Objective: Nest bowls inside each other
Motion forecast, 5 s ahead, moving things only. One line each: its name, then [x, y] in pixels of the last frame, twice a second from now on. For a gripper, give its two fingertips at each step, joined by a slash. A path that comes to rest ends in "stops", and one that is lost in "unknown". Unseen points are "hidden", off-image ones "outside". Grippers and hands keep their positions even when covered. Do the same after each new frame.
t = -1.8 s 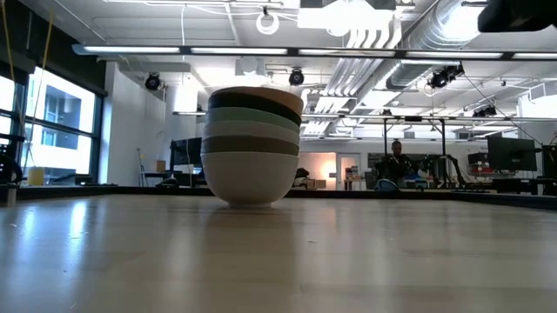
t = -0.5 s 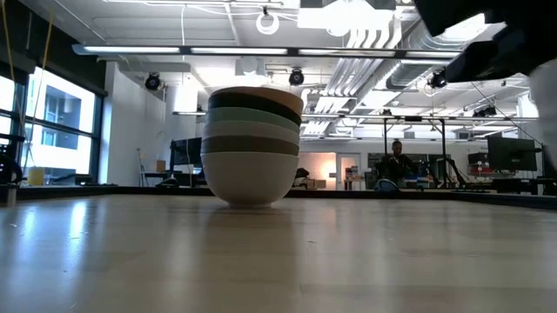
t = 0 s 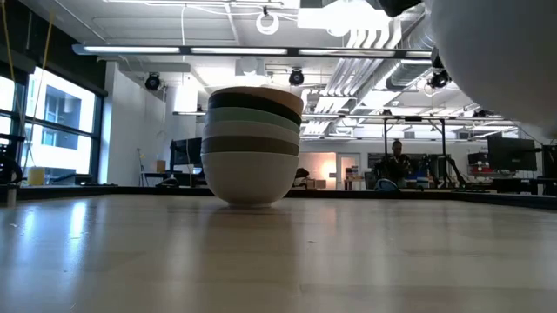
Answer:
white bowl: [507, 48] [376, 5] [308, 6] [285, 5] [296, 7] [300, 11] [289, 13] [276, 26] [269, 44] [264, 62] [260, 76]
robot's right gripper: [508, 152]/[508, 152] [387, 74]/[387, 74] [326, 64]/[326, 64] [308, 45]/[308, 45] [317, 44]/[317, 44] [321, 52]/[321, 52] [311, 45]/[311, 45] [310, 65]/[310, 65] [299, 80]/[299, 80] [295, 96]/[295, 96] [292, 102]/[292, 102]

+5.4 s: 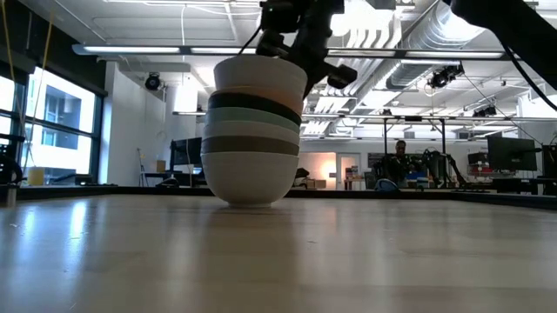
white bowl: [259, 87] [249, 99] [242, 103] [237, 107] stops
stack of multicolored bowls: [252, 146] [243, 144] [238, 144] stops
robot's right gripper: [294, 116]/[294, 116] [283, 129]/[283, 129] [266, 115]/[279, 122] [263, 102]/[279, 112] [265, 91]/[280, 102] [276, 32]/[282, 45] outside outside outside outside outside

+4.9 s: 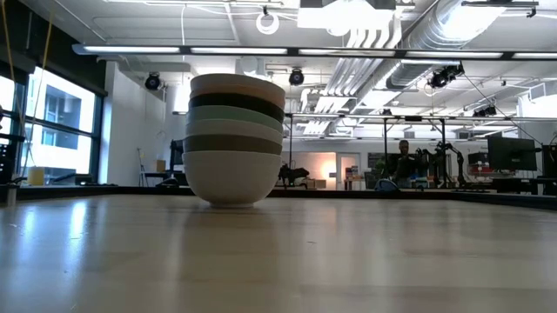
robot's right gripper: outside outside outside outside outside outside outside outside/[437, 9] [424, 43]/[424, 55] [414, 65]/[413, 74] [415, 71]/[413, 77]

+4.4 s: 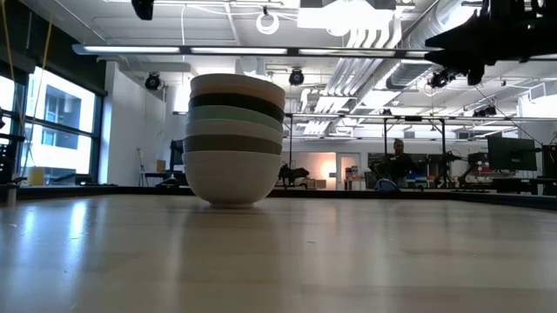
robot's left gripper: outside outside [185, 6]/outside [178, 39]/[177, 29] [171, 64]/[174, 57] [181, 66]/[183, 57] [199, 71]/[199, 61] [191, 68]/[190, 59] [184, 84]/[180, 76] [172, 91]/[164, 80] [161, 78]/[152, 67]
robot's right gripper: [416, 63]/[416, 73] [415, 73]/[413, 79] [416, 66]/[415, 73] [416, 67]/[414, 74] [413, 78]/[411, 84] [416, 85]/[409, 92] [426, 85]/[413, 94] [432, 79]/[417, 89] stops

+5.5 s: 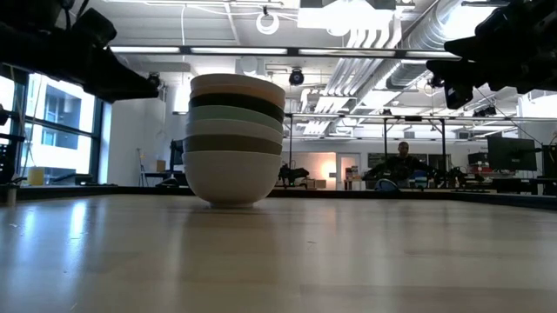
robot's left gripper: [159, 96]/[157, 91] [162, 97]/[163, 97] [164, 86]/[164, 85] [165, 80]/[158, 74] [164, 74]/[156, 66] stops
robot's right gripper: [432, 78]/[417, 90] [432, 78]/[417, 89] [427, 81]/[414, 91] [434, 79]/[418, 88] [426, 82]/[413, 91] [419, 86]/[409, 95] [420, 91]/[410, 99] stops

